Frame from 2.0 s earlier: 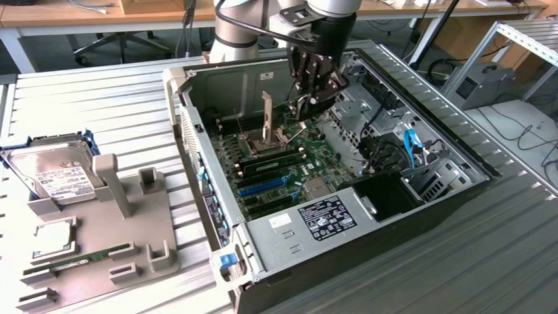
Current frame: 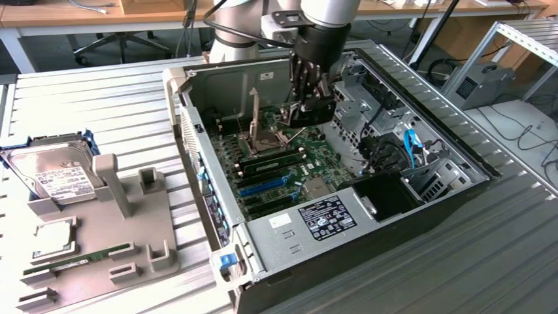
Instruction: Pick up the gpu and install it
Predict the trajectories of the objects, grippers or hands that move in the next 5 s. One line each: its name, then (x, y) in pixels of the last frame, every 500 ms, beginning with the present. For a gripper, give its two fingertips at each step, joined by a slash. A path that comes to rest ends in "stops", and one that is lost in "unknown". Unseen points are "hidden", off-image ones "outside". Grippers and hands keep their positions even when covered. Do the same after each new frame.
black graphics card with metal bracket: (295, 115) (293, 117) (294, 120) (294, 121) (295, 123) (296, 124) (296, 125) (297, 126) (297, 127) stops
gripper: (343, 113)/(346, 120) (341, 116)/(344, 122) (342, 118)/(345, 125) (342, 119)/(345, 126) (342, 120)/(346, 127) (343, 121)/(346, 128) (343, 122)/(346, 129) (344, 123)/(347, 130) (344, 124)/(347, 131) stops

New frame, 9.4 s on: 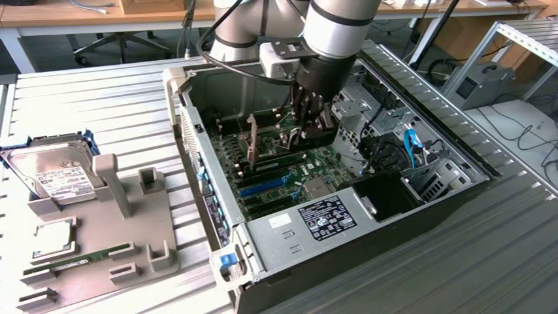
black graphics card with metal bracket: (295, 138) (294, 138) (293, 139) (292, 140) (290, 141) (287, 142) (281, 143) (271, 144) (272, 149) (273, 154) (273, 157)
gripper: (342, 135)/(345, 143) (341, 135)/(344, 143) (340, 136)/(343, 144) (340, 136)/(343, 144) (339, 136)/(342, 144) (338, 137)/(341, 145) (329, 139)/(332, 147) (319, 137)/(322, 146) (321, 145)/(323, 153) (321, 147)/(323, 156) (320, 150)/(323, 159)

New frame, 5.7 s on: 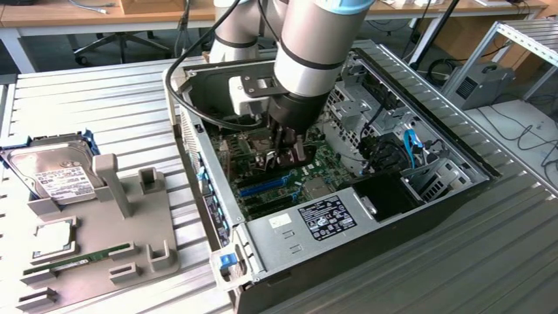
black graphics card with metal bracket: (272, 160) (273, 164) (273, 165) (272, 166) (268, 166) (266, 168) (265, 169) (264, 171) stops
gripper: (318, 155)/(321, 164) (318, 157)/(321, 166) (319, 160)/(323, 169) (318, 160)/(321, 169) (315, 161)/(318, 169) (312, 162)/(315, 171) (309, 163)/(312, 171) (308, 165)/(311, 173) stops

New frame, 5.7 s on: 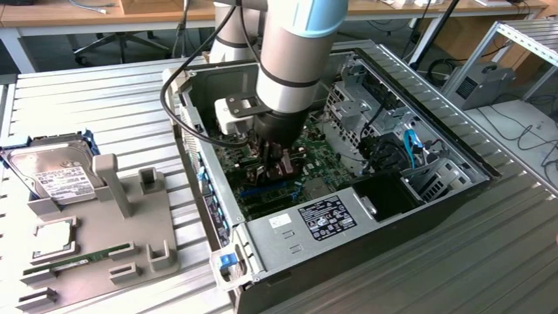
gripper: (307, 168)/(310, 177) (306, 168)/(310, 177) (306, 168)/(309, 176) (306, 169)/(309, 177) (306, 170)/(309, 178) (306, 170)/(309, 179) (306, 171)/(309, 179) (305, 169)/(309, 180) (304, 168)/(310, 182) (305, 163)/(311, 177) (306, 155)/(312, 169)

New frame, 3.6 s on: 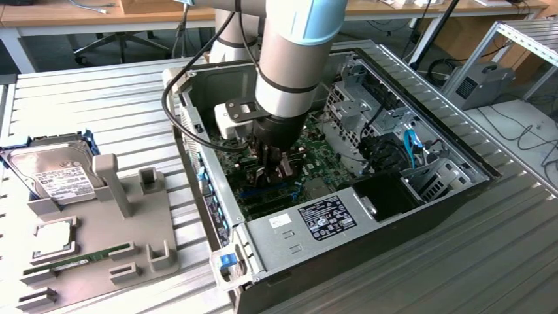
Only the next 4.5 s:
gripper: (305, 169)/(309, 181) (305, 168)/(310, 182) (305, 162)/(311, 176) (306, 155)/(312, 169) (309, 156)/(314, 166) (314, 160)/(314, 161) (314, 160)/(314, 160) (314, 160)/(314, 161) (310, 162)/(311, 162) (308, 164)/(308, 164)

